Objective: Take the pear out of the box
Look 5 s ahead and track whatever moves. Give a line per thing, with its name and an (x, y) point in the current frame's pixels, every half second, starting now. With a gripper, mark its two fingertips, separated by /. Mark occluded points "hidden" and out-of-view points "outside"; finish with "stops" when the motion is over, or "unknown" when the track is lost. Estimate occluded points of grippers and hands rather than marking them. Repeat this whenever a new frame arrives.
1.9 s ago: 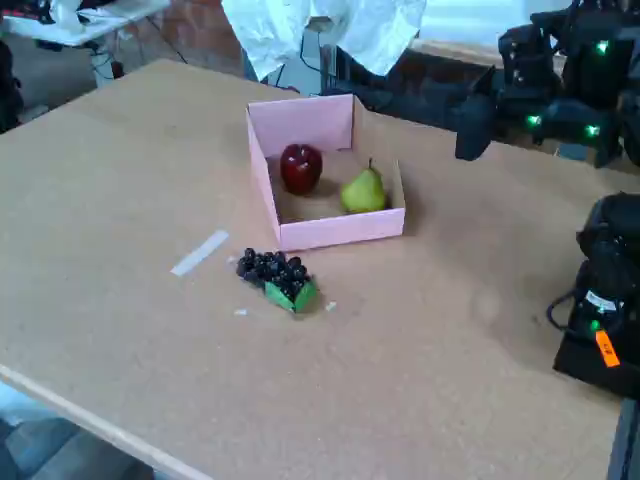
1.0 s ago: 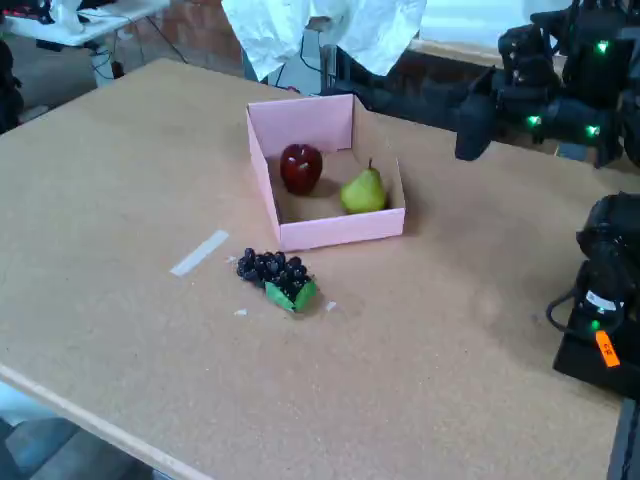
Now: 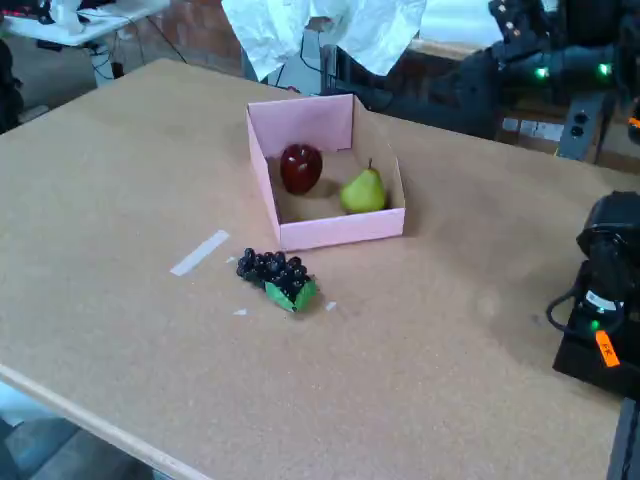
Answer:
gripper: (426, 87)/(426, 87) (438, 121)/(438, 121) (467, 131)/(467, 131) (449, 124)/(449, 124) (424, 128)/(424, 128) (405, 138)/(405, 138) (380, 127)/(380, 127) (385, 129)/(385, 129) (378, 152)/(378, 152) (375, 150)/(375, 150) (377, 156)/(377, 152)

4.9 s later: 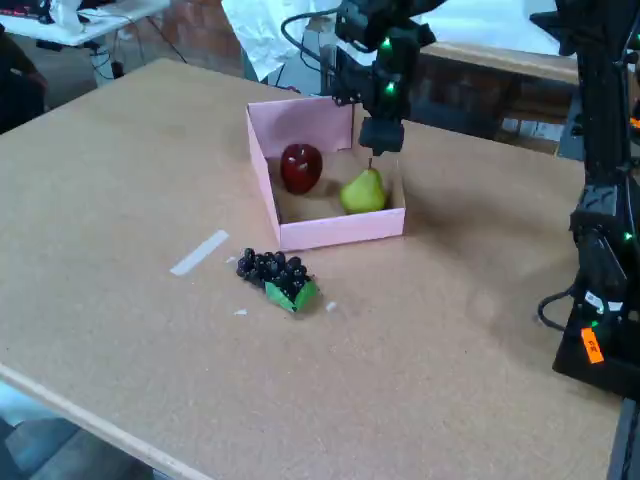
green pear: (363, 192) (363, 192) (363, 192) (363, 192) (363, 192) (363, 192) (363, 192) (364, 191) (365, 187) (363, 176) (362, 165)
gripper: (378, 155)/(378, 152) (374, 157)/(374, 148) (372, 165)/(371, 145) (375, 180)/(372, 159) (376, 184)/(372, 164) (374, 185)/(371, 161) (370, 192)/(367, 169) (366, 193)/(363, 173) (368, 183)/(366, 165) (362, 165)/(361, 145) (364, 160)/(363, 141)

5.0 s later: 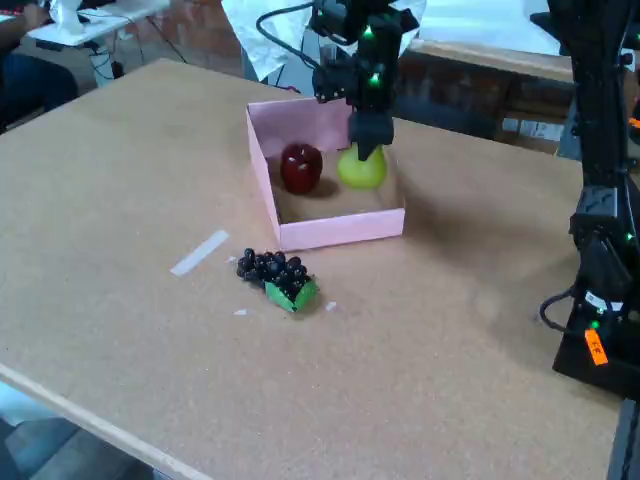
green pear: (362, 165) (375, 183) (389, 202) (402, 220) (407, 249) (410, 268) (408, 277) (402, 279) (402, 285) stops
gripper: (364, 160)/(363, 141) (362, 168)/(362, 148) (380, 179)/(379, 157) (401, 208)/(398, 188) (408, 242)/(406, 220) (410, 263)/(408, 239) (412, 274)/(410, 250) (405, 276)/(404, 252) (404, 283)/(403, 258) (405, 286)/(404, 258) (407, 278)/(406, 250)

